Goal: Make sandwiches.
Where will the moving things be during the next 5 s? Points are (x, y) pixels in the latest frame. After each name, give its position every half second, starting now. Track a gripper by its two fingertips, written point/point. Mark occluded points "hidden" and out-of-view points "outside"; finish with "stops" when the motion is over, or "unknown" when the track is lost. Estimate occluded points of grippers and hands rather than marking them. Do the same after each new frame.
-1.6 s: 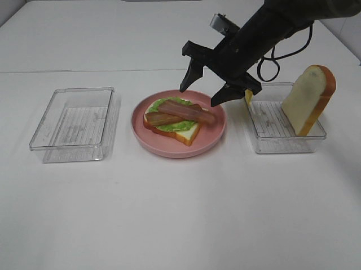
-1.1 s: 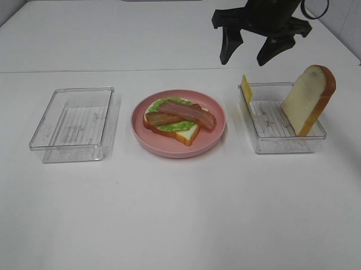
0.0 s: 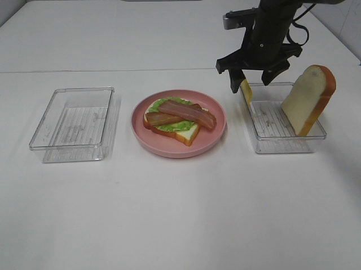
yellow cheese slice: (247, 92) (248, 93) (236, 89) (201, 74) (165, 78) (160, 101) (174, 107) (178, 112) (180, 114) stops
black robot gripper: (235, 92)/(266, 85) (242, 95)/(257, 91) (234, 89)/(238, 87) (200, 71)/(205, 68) (164, 73)/(168, 71) (159, 96)/(163, 94) (182, 102)/(186, 100) (175, 99)/(199, 103) (210, 55)/(247, 60) (262, 40)/(302, 44) (309, 51)/(350, 55)

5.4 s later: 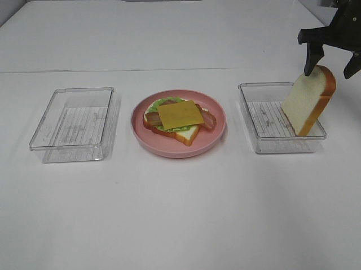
white bread slice: (309, 100) (309, 91) (299, 82) (228, 73) (181, 79) (170, 94) (174, 102) (177, 107) stops
black robot gripper: (307, 75)/(346, 78) (310, 71)/(337, 69) (304, 66)/(320, 61) (237, 57)/(255, 58) (194, 63)/(210, 69) (183, 80)/(197, 88) (175, 79)/(203, 102) (203, 92)/(243, 108) (263, 71)/(315, 76) outside outside

